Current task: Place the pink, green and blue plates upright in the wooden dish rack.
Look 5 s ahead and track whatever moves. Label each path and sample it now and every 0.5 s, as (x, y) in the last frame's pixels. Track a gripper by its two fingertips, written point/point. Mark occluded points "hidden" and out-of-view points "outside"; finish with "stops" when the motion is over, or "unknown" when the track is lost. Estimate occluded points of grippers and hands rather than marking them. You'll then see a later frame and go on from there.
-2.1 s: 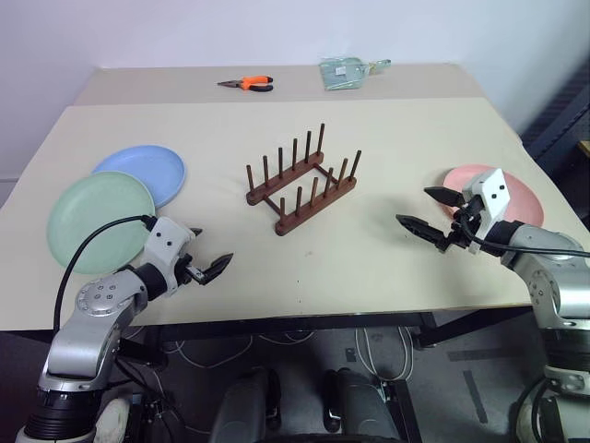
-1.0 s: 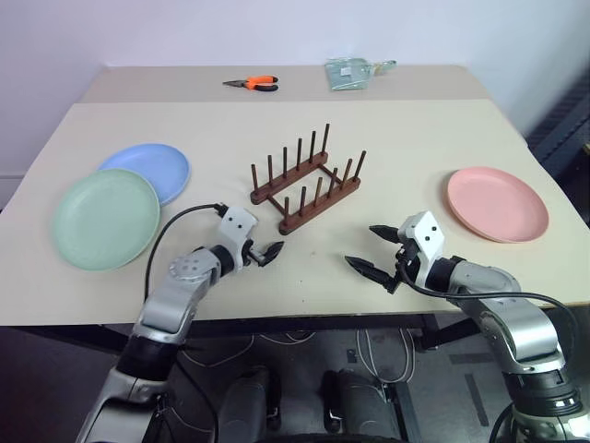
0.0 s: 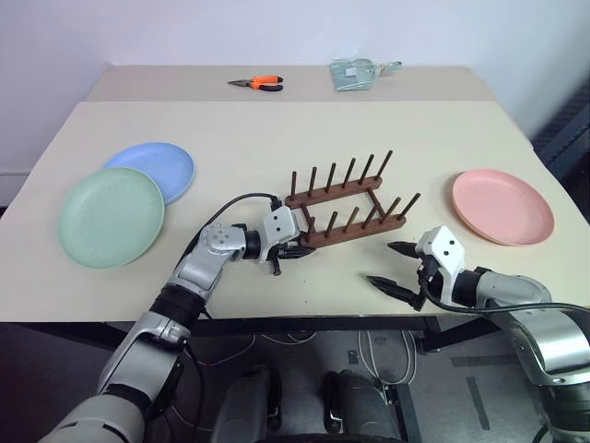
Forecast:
wooden dish rack: (347, 203) (341, 204) (339, 188) (331, 175) stops
pink plate: (494, 203) (494, 203) (494, 203) (491, 202) (486, 192) (485, 149) (415, 79) (399, 104) (389, 134) stops
left gripper: (305, 236)/(316, 248) (284, 252)/(288, 259) (299, 231)/(302, 235) (282, 208)/(286, 212) (272, 214)/(276, 217) (298, 235)/(301, 239) (302, 232)/(305, 235) (294, 221)/(307, 234) (280, 203)/(309, 232) (32, 182)/(79, 169) (101, 258)/(107, 246)
right gripper: (387, 245)/(366, 276) (405, 247)/(396, 259) (383, 216)/(378, 221) (414, 210)/(410, 218) (463, 211)/(459, 223) (461, 172)/(457, 177) (421, 66)/(419, 69) (414, 65)/(411, 67) (419, 61)/(413, 63) (366, 110)/(347, 147) (307, 200)/(301, 235)

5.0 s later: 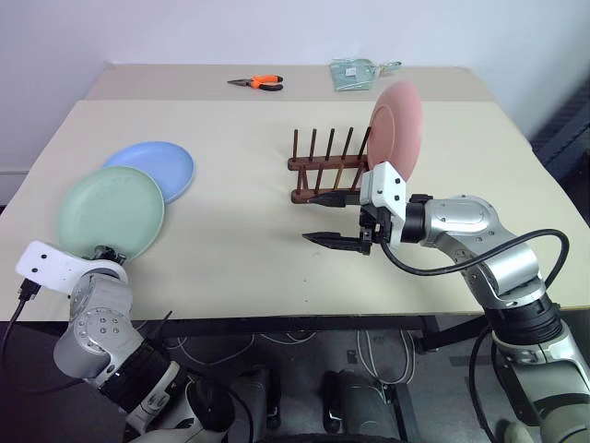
green plate: (111, 217) (174, 186) (248, 150) (298, 113) (335, 69) (342, 80) (343, 113) (346, 135) stops
blue plate: (137, 179) (137, 179) (137, 179) (137, 179) (137, 179) (137, 179) (137, 179) (137, 179) (138, 178) (160, 163) (237, 115)
left gripper: (101, 258)/(107, 246) (146, 216)/(150, 212) (198, 168)/(202, 167) (192, 131)/(204, 127) (150, 147)/(183, 140) (248, 208)/(276, 222) (253, 212)/(283, 229) (197, 210)/(226, 214) (98, 206)/(109, 185) (133, 187)/(138, 182) (183, 125)/(188, 127)
right gripper: (307, 200)/(301, 235) (301, 195)/(298, 223) (290, 187)/(292, 207) (290, 172)/(292, 180) (325, 95)/(321, 100) (341, 55)/(338, 58) (339, 65)/(335, 68) (332, 62)/(321, 80) (310, 71)/(288, 120) (276, 152)/(265, 196) (284, 142)/(278, 195)

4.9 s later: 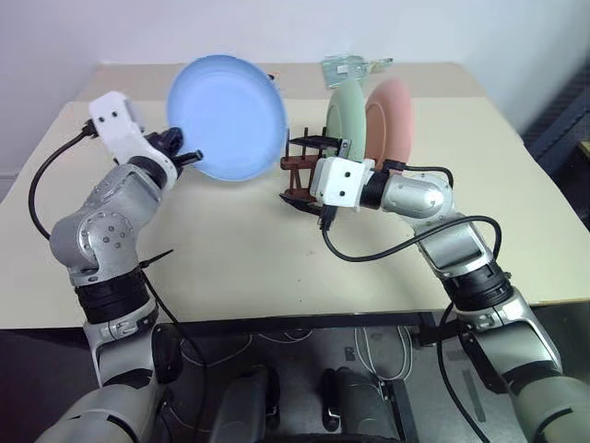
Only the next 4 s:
blue plate: (227, 118) (269, 107) (276, 95) (269, 18) (279, 75) (299, 104) (303, 137) stops
left gripper: (174, 129)/(180, 131) (210, 111)/(216, 114) (206, 114)/(218, 115) (159, 177)/(184, 175) (210, 197)/(230, 206) (217, 199)/(237, 207) (214, 201)/(233, 209) (215, 214)/(234, 222) (221, 227)/(240, 236)
right gripper: (287, 140)/(278, 195) (278, 153)/(278, 193) (277, 153)/(278, 160) (265, 67)/(255, 75) (275, 59)/(272, 62) (295, 80)/(292, 83) (335, 91)/(322, 106) (415, 143)/(394, 171) (446, 186)/(426, 207)

